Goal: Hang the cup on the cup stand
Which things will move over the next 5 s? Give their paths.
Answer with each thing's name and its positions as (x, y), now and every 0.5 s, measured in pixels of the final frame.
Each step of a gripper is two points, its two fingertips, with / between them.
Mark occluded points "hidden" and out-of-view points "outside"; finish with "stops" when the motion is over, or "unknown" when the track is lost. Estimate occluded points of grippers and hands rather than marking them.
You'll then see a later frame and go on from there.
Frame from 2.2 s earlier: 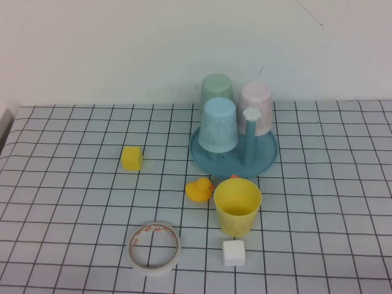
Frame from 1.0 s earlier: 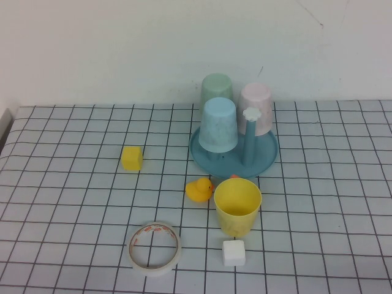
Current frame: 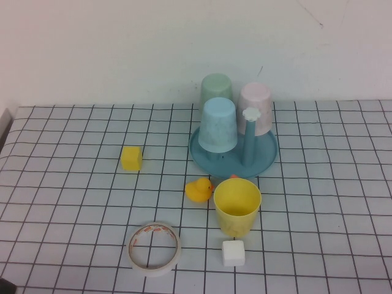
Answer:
yellow cup: (237, 207) (237, 207) (237, 207) (237, 207) (237, 207) (236, 201) (234, 185) (231, 169) (221, 145) (206, 115) (202, 99)
robot's left gripper: (4, 286)/(4, 286) (55, 281)/(55, 281) (71, 209)/(71, 209) (152, 196)/(152, 196) (204, 175)/(220, 186) (216, 180)/(244, 195) (225, 196)/(230, 199) (224, 161)/(224, 161) (196, 167)/(197, 167) (174, 88)/(175, 88) (170, 83)/(170, 84)

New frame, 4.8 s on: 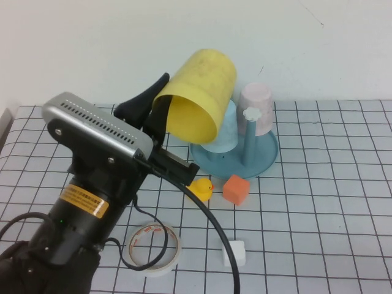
yellow cup: (197, 97) (208, 102) (213, 105) (213, 105) (215, 106) (218, 111) (222, 116) (225, 120) (228, 124) (237, 105) (258, 72)
robot's left gripper: (168, 81)/(169, 81) (179, 86)/(179, 86) (183, 87)/(184, 87) (184, 87)/(184, 87) (185, 88)/(186, 88) (197, 100)/(198, 101) (201, 101)/(201, 101) (203, 104)/(203, 104) (202, 103)/(202, 104) (200, 101)/(208, 107) (180, 75)/(217, 99)
robot's right gripper: outside (379, 204)/(381, 212) (272, 118)/(271, 150) (263, 87)/(268, 118) (263, 86)/(270, 119) (245, 66)/(252, 104) (234, 72)/(243, 109) (222, 85)/(233, 120) (223, 87)/(233, 118) (224, 77)/(234, 107) (256, 43)/(268, 60)

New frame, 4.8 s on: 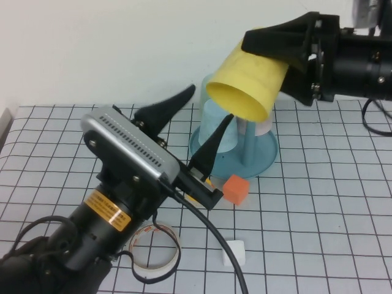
yellow cup: (250, 76) (269, 67) (278, 75) (266, 85) (259, 90) (256, 94) (258, 96) (263, 96) (262, 96) (263, 97) (258, 99)
robot's left gripper: (191, 91)/(223, 113) (158, 88)/(194, 111) (126, 218)/(126, 218) (87, 246)/(87, 246) (66, 258)/(66, 258) (63, 255)/(64, 255) (62, 255)/(62, 255) (57, 262)/(57, 262) (57, 262)/(57, 262) (57, 262)/(57, 262) (49, 273)/(50, 273)
robot's right gripper: (246, 43)/(255, 70) (258, 58)/(275, 42) (266, 67)/(289, 42) (249, 92)/(267, 71) (242, 92)/(258, 70) (242, 95)/(258, 74) (245, 95)/(263, 77) (248, 93)/(267, 77) (246, 91)/(266, 79) (247, 92)/(269, 80) (240, 96)/(262, 80)

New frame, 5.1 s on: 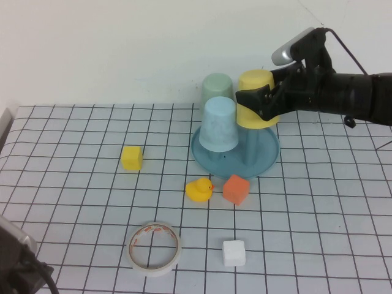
yellow cup: (257, 99) (257, 127) stops
robot's left gripper: (49, 273)/(49, 274) (49, 274)/(49, 274) (49, 274)/(49, 274) outside outside stops
robot's right gripper: (238, 96)/(260, 81) (237, 97)/(260, 80) (237, 83)/(253, 77) (291, 53)/(291, 53) (371, 83)/(372, 82) outside outside outside outside outside outside

